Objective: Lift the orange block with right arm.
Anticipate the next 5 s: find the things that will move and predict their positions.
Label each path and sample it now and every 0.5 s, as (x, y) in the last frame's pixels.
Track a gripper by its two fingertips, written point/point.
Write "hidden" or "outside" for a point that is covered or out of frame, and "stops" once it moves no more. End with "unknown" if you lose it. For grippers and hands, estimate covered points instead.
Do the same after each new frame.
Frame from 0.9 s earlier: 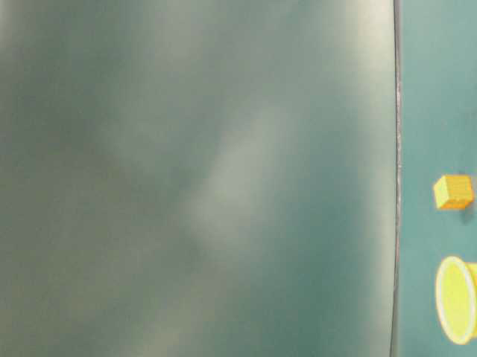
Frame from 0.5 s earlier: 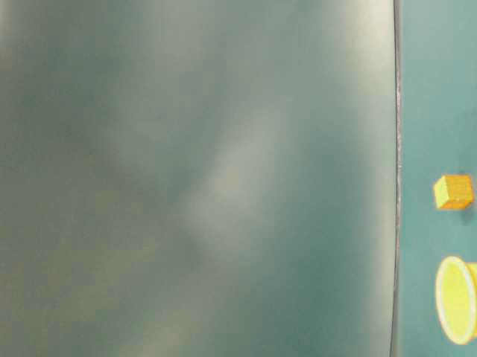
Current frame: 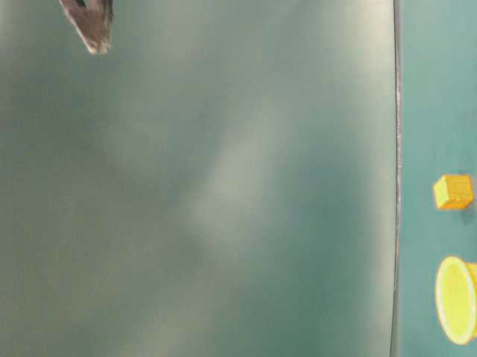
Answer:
orange block: (454, 192) (454, 192) (454, 192) (454, 192) (454, 192) (454, 192) (454, 192) (454, 192) (426, 198) (357, 206) (308, 209)
black robot gripper: (95, 53)/(105, 51) (140, 143)/(158, 133) (213, 168)/(226, 149) (287, 193)/(294, 164) (360, 216)/(363, 179) (428, 217)/(425, 179) (457, 217)/(452, 179) (461, 209)/(455, 182) (433, 215)/(428, 189) (362, 222)/(359, 195) (311, 225)/(310, 198)

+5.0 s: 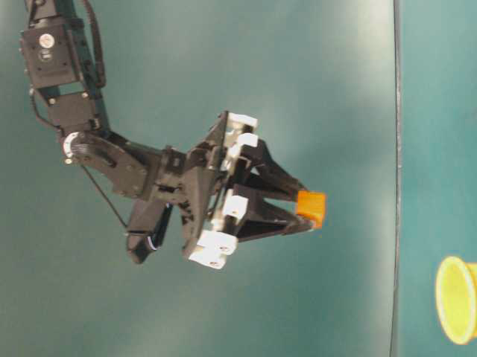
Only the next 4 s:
orange block: (311, 209) (273, 208) (266, 207) (261, 206) stops
black robot gripper: (314, 225)/(313, 198) (276, 224)/(276, 196) (269, 223)/(269, 195) (264, 222)/(264, 194) stops

